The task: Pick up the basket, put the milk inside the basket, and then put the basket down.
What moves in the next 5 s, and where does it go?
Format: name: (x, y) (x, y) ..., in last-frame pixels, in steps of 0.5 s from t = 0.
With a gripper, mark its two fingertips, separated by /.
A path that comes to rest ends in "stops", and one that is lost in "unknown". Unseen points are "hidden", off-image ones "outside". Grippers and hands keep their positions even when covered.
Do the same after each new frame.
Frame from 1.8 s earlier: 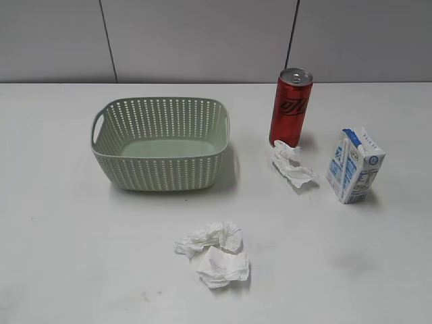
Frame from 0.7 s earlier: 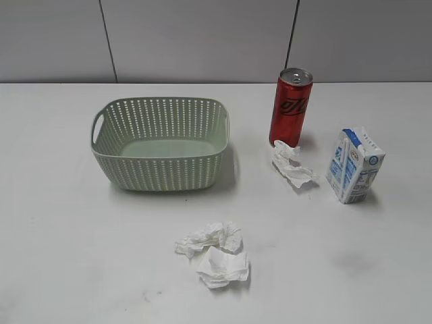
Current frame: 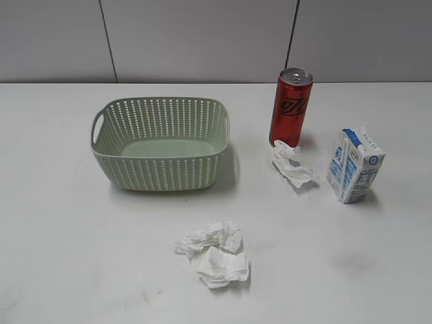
green perforated plastic basket: (161, 144) (161, 144) (161, 144) (161, 144) (161, 144) (161, 144) (159, 143) (158, 143) (148, 126) (162, 114) (164, 128)
robot's left gripper: outside outside outside (19, 90)/(58, 90) (77, 111)/(110, 110) (92, 146)/(123, 143) (96, 144)/(122, 141) (110, 145)/(110, 145) (96, 128)/(96, 128) (99, 107)/(99, 107) (104, 121)/(104, 121)

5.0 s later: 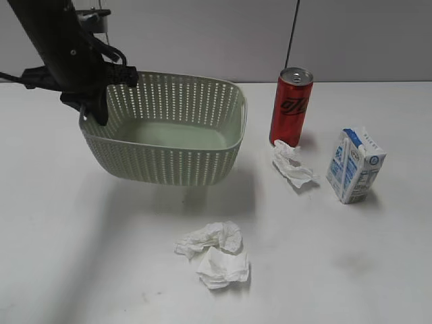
blue and white milk carton: (355, 166) (355, 166) (355, 166) (355, 166) (355, 166) (363, 149) (374, 116) (308, 57) (217, 88) (198, 115) (199, 126)
robot's right gripper: outside (409, 141)/outside (362, 150)/(401, 141) (346, 170)/(381, 161) (341, 176)/(372, 169) (353, 171)/(372, 167) (366, 123)/(387, 118) (307, 45)/(329, 38) (189, 86)/(208, 79) (191, 124)/(208, 116) (178, 125)/(213, 110)

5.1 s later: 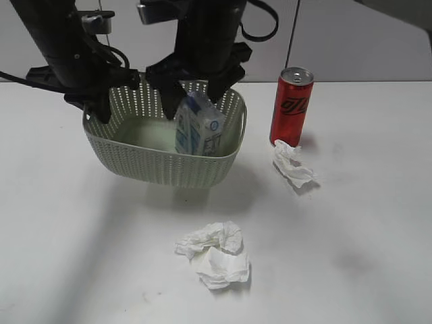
green perforated plastic basket: (165, 130) (161, 128) (161, 126) (153, 121) (149, 116) (150, 113) (151, 110) (153, 109) (157, 125) (160, 136) (161, 139)
blue and white milk carton: (199, 128) (195, 122) (195, 119) (188, 112) (183, 106) (183, 104) (184, 102) (185, 102) (187, 118) (190, 131) (191, 132)
robot's left gripper: (107, 119)/(107, 119) (99, 122)/(99, 122) (103, 123)/(103, 123) (100, 121)/(100, 121) (91, 118)/(91, 118) (92, 117)/(92, 117) (95, 112)/(95, 112) (96, 108)/(96, 108) (103, 128)/(103, 128) (107, 138)/(110, 138) (82, 115)/(120, 107)
robot's right gripper: (174, 116)/(212, 102) (227, 82)/(270, 67) (420, 73)/outside outside outside outside outside stops

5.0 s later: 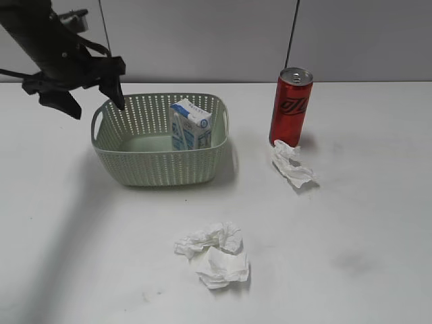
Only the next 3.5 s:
robot's left gripper: (82, 115)/(120, 107) outside/(19, 89) outside outside outside outside outside outside

